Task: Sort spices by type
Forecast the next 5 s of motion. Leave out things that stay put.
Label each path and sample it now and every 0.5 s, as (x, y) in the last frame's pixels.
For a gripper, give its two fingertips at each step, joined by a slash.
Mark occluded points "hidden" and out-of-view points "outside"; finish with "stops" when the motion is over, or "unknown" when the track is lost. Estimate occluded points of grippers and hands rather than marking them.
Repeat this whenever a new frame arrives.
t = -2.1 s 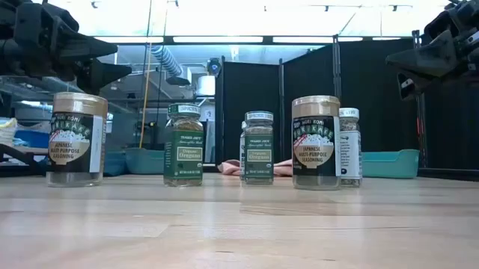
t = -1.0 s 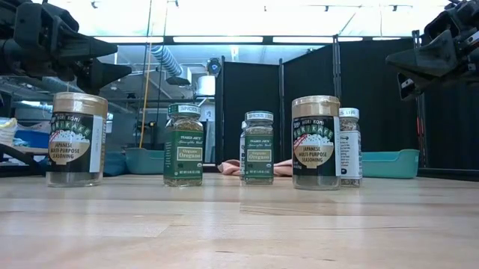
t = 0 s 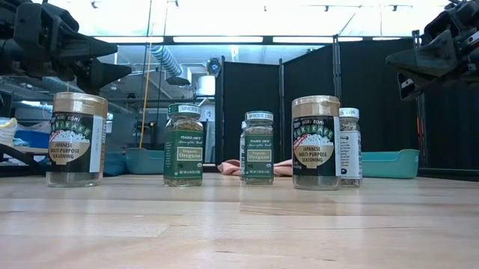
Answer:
robot's left gripper: (131, 70)/(116, 50) (131, 70)/(116, 50) (131, 65)/(116, 43) (129, 43)/(113, 11) (129, 45)/(111, 5) (123, 28)/outside (114, 13)/outside outside outside outside outside
robot's right gripper: (388, 65)/(387, 66) (388, 65)/(387, 66) (388, 65)/(387, 66) (388, 65)/(387, 66) (384, 65)/(383, 65) (391, 16)/(390, 16) outside outside outside outside (337, 10)/(336, 29)

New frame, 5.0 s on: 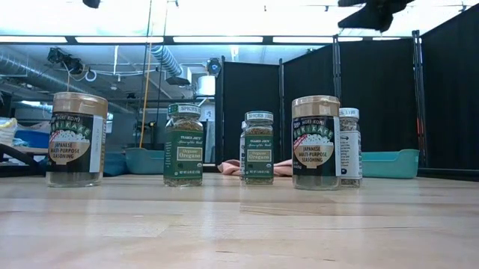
white-capped bagel seasoning jar: (348, 147) (348, 147) (348, 147) (347, 147) (345, 142) (340, 130) (350, 118) (382, 105) (396, 124) (375, 140) (367, 146)
robot's left gripper: outside outside outside outside outside outside (149, 1)/outside (149, 2)/outside (148, 5)/outside stops
robot's right gripper: (337, 10)/(336, 29) (331, 56)/(327, 75) (338, 110)/(338, 122) (331, 138)/(334, 143) (323, 144)/(329, 148) (322, 139)/(328, 146) (325, 102)/(333, 109) (367, 109)/(379, 111) (378, 124)/(394, 126) (354, 131)/(368, 131) (353, 138)/(367, 139)

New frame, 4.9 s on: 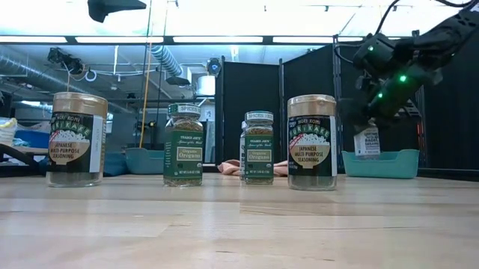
white-capped bagel seasoning jar: (367, 145) (367, 149) (365, 151) (361, 153) stops
robot's right gripper: (352, 137)/(366, 137) (354, 144)/(369, 145) (350, 144)/(366, 145) (340, 138)/(357, 139) (318, 75)/(334, 81) (266, 74)/(273, 83) (237, 88)/(243, 95) (239, 115)/(245, 119) (240, 143)/(246, 145) stops

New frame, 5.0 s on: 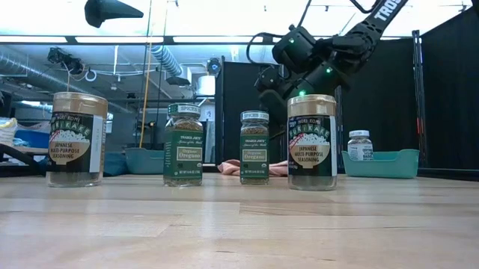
white-capped bagel seasoning jar: (254, 149) (255, 119) (264, 88) (285, 80) (308, 91) (335, 92) (367, 81) (388, 81) (397, 105) (394, 117) (391, 129)
robot's left gripper: (145, 16)/outside (145, 16)/outside (144, 16)/outside (149, 22)/outside (153, 26)/outside stops
robot's right gripper: (244, 143)/(248, 145) (245, 108)/(251, 112) (256, 72)/(263, 78) (273, 78)/(283, 83) (288, 96)/(299, 102) (326, 88)/(337, 92) (354, 78)/(365, 81) (375, 80)/(387, 82) (383, 105)/(397, 107) (380, 116)/(395, 117) (377, 128)/(390, 128)

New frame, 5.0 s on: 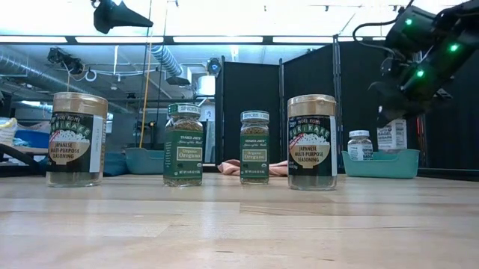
white-capped bagel seasoning jar: (391, 129) (388, 139) (387, 141) (387, 143) (386, 146) (384, 151) stops
robot's right gripper: (377, 128)/(390, 128) (374, 137)/(385, 137) (374, 139)/(384, 139) (375, 139)/(386, 139) (369, 144)/(380, 144) (369, 151)/(380, 151) (369, 151)/(380, 151) (371, 154)/(385, 153) (365, 152)/(383, 152) (359, 129)/(376, 132) (338, 70)/(351, 80)

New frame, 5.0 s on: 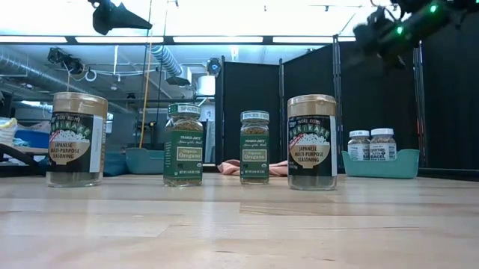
black-labelled furikake jar: (312, 143) (312, 143) (312, 143) (312, 143) (312, 143) (312, 143) (312, 143) (309, 140) (301, 125) (301, 91) (312, 62)
robot's left gripper: (153, 27)/outside (153, 27)/outside (153, 27)/outside (153, 27)/outside (153, 27)/outside (153, 27)/outside (156, 31)/(164, 5) (158, 35)/(168, 9) (159, 35)/(168, 9) stops
robot's right gripper: (338, 70)/(351, 80) (325, 19)/(325, 43) (302, 39)/(303, 58) (285, 67)/(284, 82) (286, 74)/(279, 89) (290, 101)/(287, 113) (292, 137)/(289, 143) (288, 134)/(289, 141) (274, 116)/(278, 126) (279, 78)/(279, 93) outside/(306, 37)

